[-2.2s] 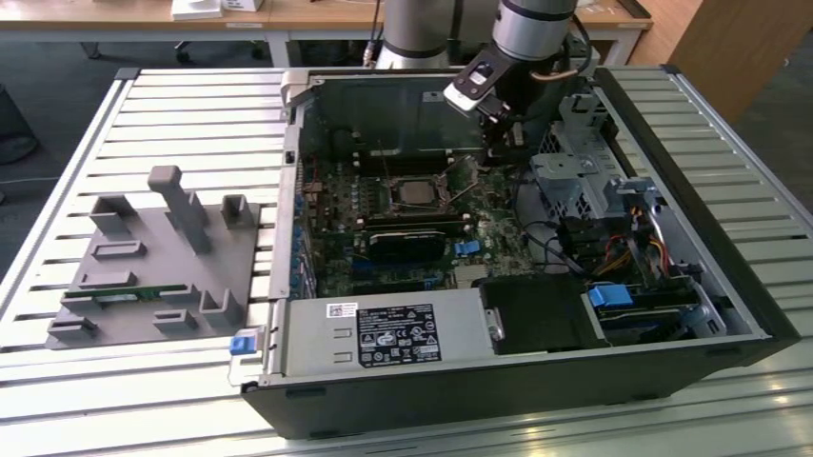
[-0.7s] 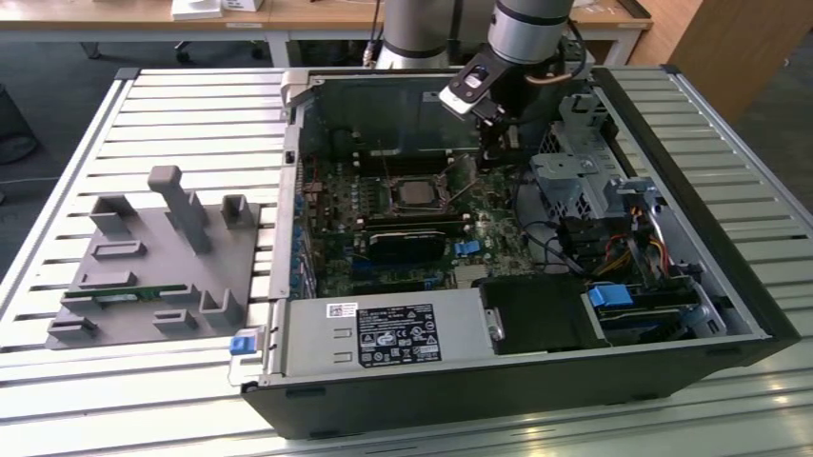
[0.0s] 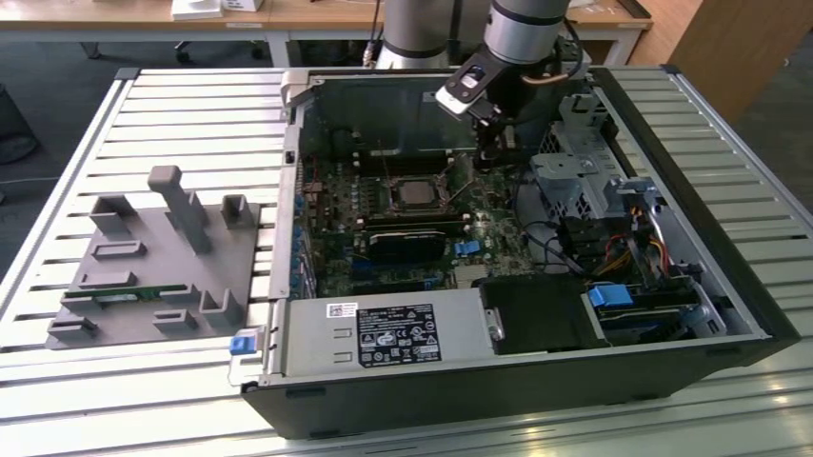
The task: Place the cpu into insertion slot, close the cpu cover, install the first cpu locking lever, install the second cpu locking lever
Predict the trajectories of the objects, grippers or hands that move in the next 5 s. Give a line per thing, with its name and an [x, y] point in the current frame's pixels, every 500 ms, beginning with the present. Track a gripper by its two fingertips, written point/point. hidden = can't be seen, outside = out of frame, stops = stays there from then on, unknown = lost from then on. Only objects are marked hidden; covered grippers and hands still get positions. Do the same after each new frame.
gripper: [480, 175]/[480, 175] [479, 175]/[479, 175] [477, 176]/[477, 175] [476, 176]/[476, 175] [474, 176]/[474, 175] [471, 176]/[470, 176] [467, 176]/[467, 176] [465, 177]/[465, 176] [462, 177]/[462, 177] stops

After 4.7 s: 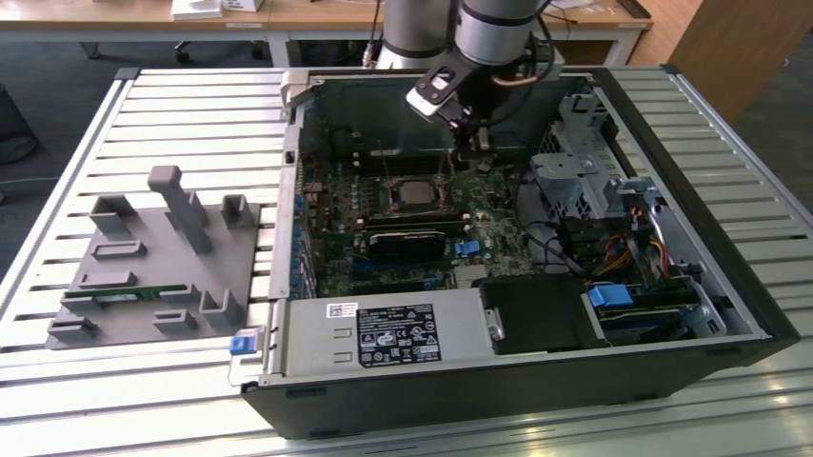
metal CPU socket cover: [446, 175] [443, 175] [433, 181] [417, 192] stops
gripper: [458, 177]/[458, 177] [455, 178]/[455, 177] [451, 178]/[451, 178] [447, 178]/[447, 178] [440, 180]/[440, 180] [435, 183]/[435, 183] [431, 189]/[431, 188] [427, 192]/[427, 192] [425, 192]/[425, 192] [422, 194]/[422, 194] [417, 196]/[417, 196]

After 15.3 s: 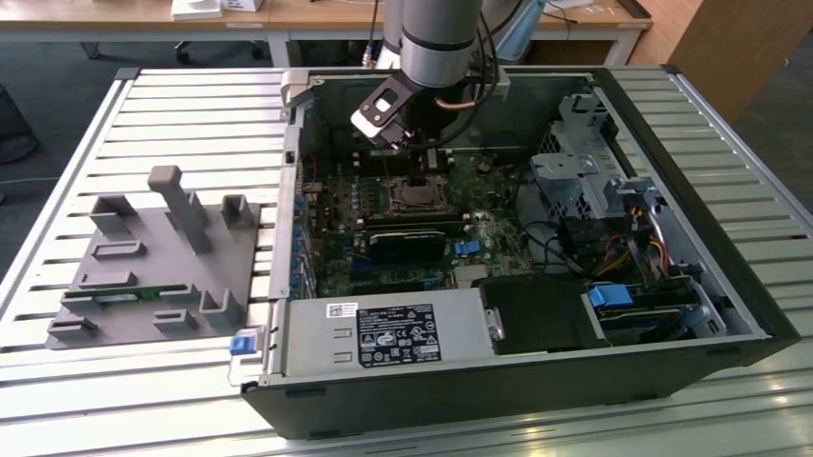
gripper: [416, 194]/[416, 193] [416, 193]/[416, 193] [416, 193]/[416, 192] [416, 192]/[416, 192] [416, 191]/[416, 191] [417, 189]/[417, 189] [417, 186]/[417, 186] [418, 180]/[418, 180] [419, 174]/[419, 173] stops

